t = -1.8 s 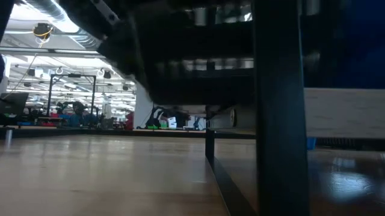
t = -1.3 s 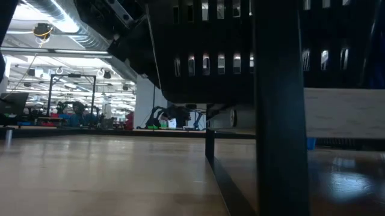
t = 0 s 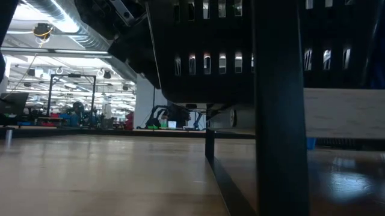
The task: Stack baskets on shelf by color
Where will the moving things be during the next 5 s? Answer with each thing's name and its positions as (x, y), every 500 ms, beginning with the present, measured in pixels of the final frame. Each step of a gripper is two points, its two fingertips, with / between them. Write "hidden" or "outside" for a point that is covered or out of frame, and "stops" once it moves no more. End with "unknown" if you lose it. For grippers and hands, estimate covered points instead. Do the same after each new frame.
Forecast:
robot's left gripper: (182, 68)/(178, 62) (189, 78)/(186, 72) (167, 78)/(163, 74) (154, 61)/(152, 58) (158, 58)/(156, 56) stops

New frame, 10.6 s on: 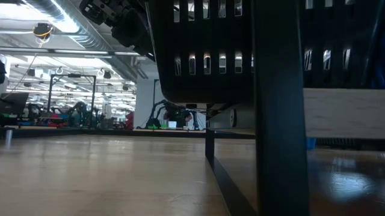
robot's left gripper: (158, 51)/(155, 49) (158, 51)/(155, 49) (158, 51)/(156, 49) (159, 51)/(156, 49) (159, 51)/(156, 49) (159, 51)/(156, 49) (159, 51)/(156, 49) (159, 51)/(156, 49) (165, 30)/(163, 28) (152, 43)/(150, 40) (122, 33)/(119, 27)

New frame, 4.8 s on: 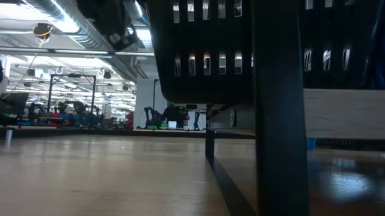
black slotted basket: (262, 49) (262, 49) (292, 49) (302, 50) stops
robot's left gripper: (124, 31)/(122, 27) (146, 57)/(145, 51) (195, 40)/(195, 30) (203, 55)/(203, 46) (169, 45)/(169, 38) (161, 12)/(162, 8) (170, 4)/(170, 0) stops
robot's right gripper: (344, 3)/(344, 3) outside outside outside outside (315, 19)/(319, 25) (306, 60)/(312, 62) (302, 82)/(308, 84) (331, 104)/(338, 105) (321, 109)/(328, 111) (327, 119)/(335, 120)

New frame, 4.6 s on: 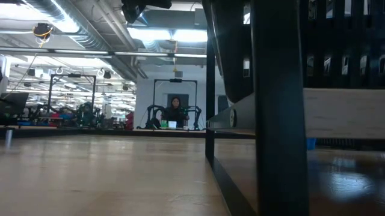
black slotted basket: (343, 132) (343, 130) hidden hidden hidden hidden hidden hidden hidden hidden (301, 36)
robot's left gripper: (170, 3)/outside (170, 3)/outside (170, 3)/outside (170, 3)/outside (172, 9)/(172, 6) (175, 17)/(175, 14) (175, 14)/(175, 11) stops
robot's right gripper: (320, 109)/(328, 111) (328, 123)/(337, 125) (332, 131)/(332, 131) (319, 74)/(319, 74) (321, 24)/(320, 24) outside outside outside outside outside outside

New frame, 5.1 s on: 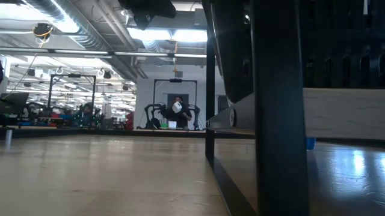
black slotted basket: (301, 36) (296, 43) stops
blue plastic basket: (292, 134) (292, 134) (292, 134) (292, 134) (292, 134) (288, 134) (283, 133) (281, 133) (281, 133) (281, 133) hidden
robot's left gripper: (175, 13)/(174, 10) (175, 13)/(174, 10) (175, 14)/(175, 12) (177, 22)/(177, 19) stops
robot's right gripper: outside outside (279, 23)/(273, 27) (287, 79)/(285, 83) (285, 110)/(283, 112) (286, 123)/(283, 125) (272, 113)/(270, 115) (265, 110)/(264, 112) (270, 109)/(271, 111) (269, 114)/(270, 115) (268, 131)/(268, 132)

